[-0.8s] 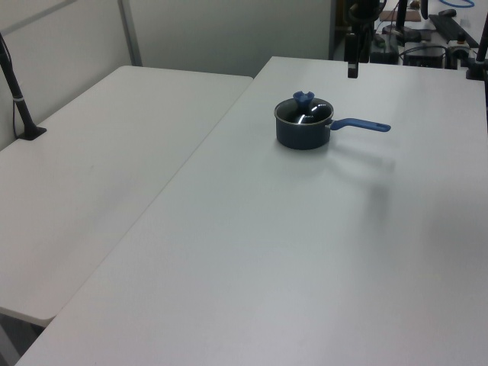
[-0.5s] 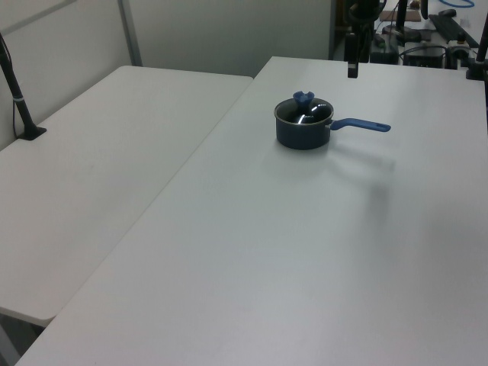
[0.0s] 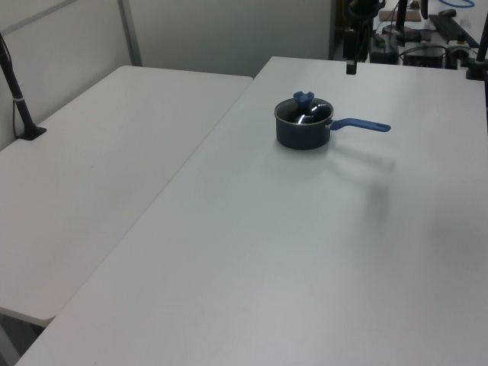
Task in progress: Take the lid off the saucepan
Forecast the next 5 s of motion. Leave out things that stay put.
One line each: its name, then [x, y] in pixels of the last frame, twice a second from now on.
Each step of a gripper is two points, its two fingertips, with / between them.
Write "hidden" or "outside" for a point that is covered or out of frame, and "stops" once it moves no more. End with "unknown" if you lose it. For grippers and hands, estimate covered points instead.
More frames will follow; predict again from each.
glass lid with blue knob: [303, 109] [303, 109] [303, 109] [303, 109] [303, 109] [303, 109] [303, 109] [301, 106] [300, 103] [298, 95] [304, 102]
gripper: [362, 60]/[351, 75] [353, 54]/[342, 70] [333, 64]/[319, 78] [323, 78]/[309, 92] [314, 86]/[302, 99] [309, 97]/[298, 111] [304, 100]/[297, 110] [301, 101]/[296, 108] [301, 101]/[296, 108] [298, 91]/[293, 98] [303, 99]/[300, 106]

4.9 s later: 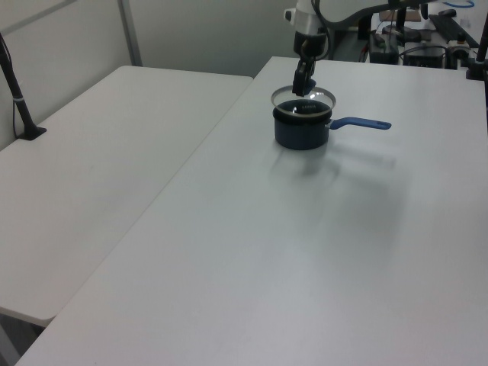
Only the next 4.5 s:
glass lid with blue knob: [303, 98] [308, 128] [313, 150] [315, 162] [315, 175] [328, 181] [341, 185] stops
gripper: [303, 95]/[299, 102] [305, 128]/[303, 135] [312, 149]/[311, 157] [314, 159]/[314, 168] [312, 174]/[312, 182] [325, 177]/[325, 186] [337, 183]/[338, 192] [340, 181]/[342, 197] [337, 173]/[339, 192] [350, 124]/[346, 145]

